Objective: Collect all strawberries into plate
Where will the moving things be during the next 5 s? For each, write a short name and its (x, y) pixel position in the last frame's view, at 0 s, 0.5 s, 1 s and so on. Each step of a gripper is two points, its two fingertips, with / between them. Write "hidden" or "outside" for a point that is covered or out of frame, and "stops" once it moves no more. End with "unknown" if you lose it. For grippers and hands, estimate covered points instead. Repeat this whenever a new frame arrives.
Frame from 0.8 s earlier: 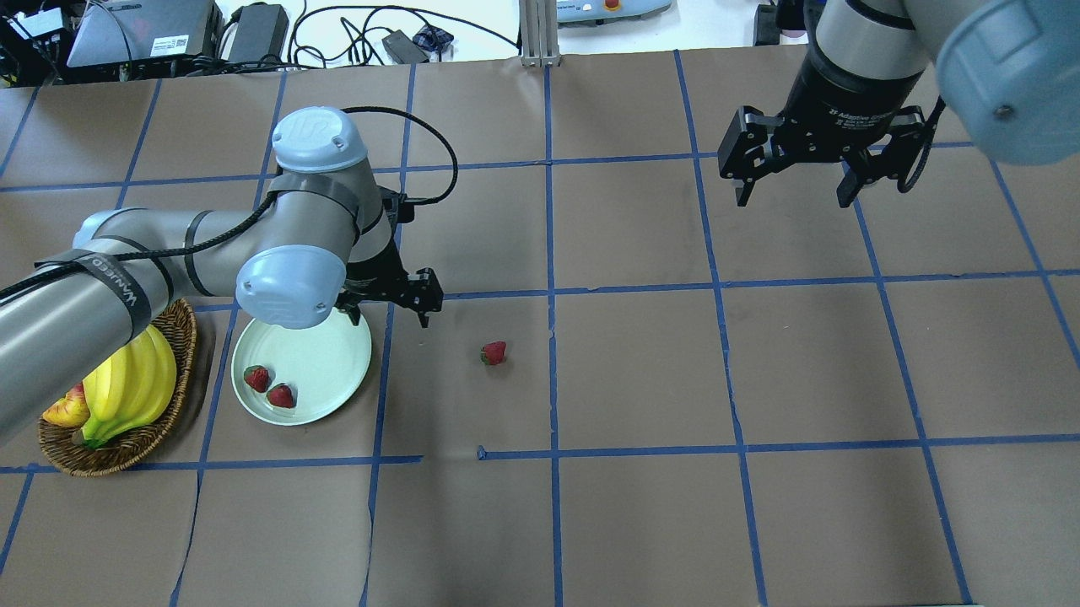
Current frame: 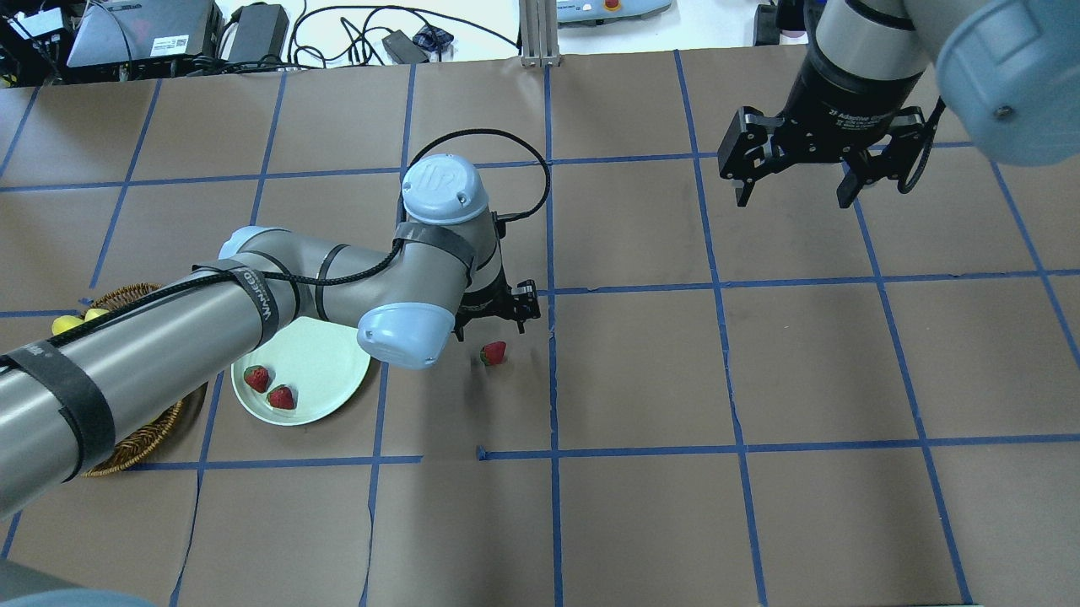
red strawberry: (493, 352) (480, 348) (468, 343) (441, 340) (355, 344) (331, 354) (345, 359) stops
robot's left gripper: (462, 334)/(518, 326) (472, 349)/(517, 342) (482, 349)/(505, 345) (432, 335)/(456, 332) (332, 332)/(357, 332) (298, 352)/(327, 352) (258, 302)/(326, 303) (197, 217)/(279, 217) (196, 190)/(283, 187) (174, 199)/(266, 194) (169, 214)/(263, 210)

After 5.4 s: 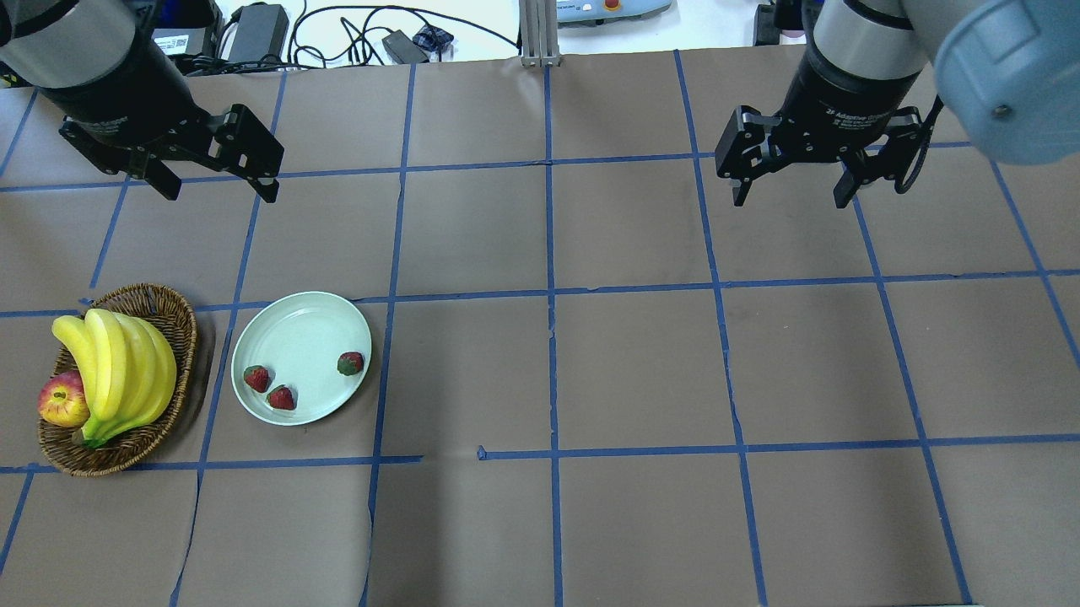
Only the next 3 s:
robot's left gripper: (181, 194)/(271, 195) (185, 193)/(272, 200) (172, 186)/(262, 194) (164, 186)/(260, 182) (178, 182)/(270, 176) (231, 170)/(318, 168) (248, 174)/(334, 173)

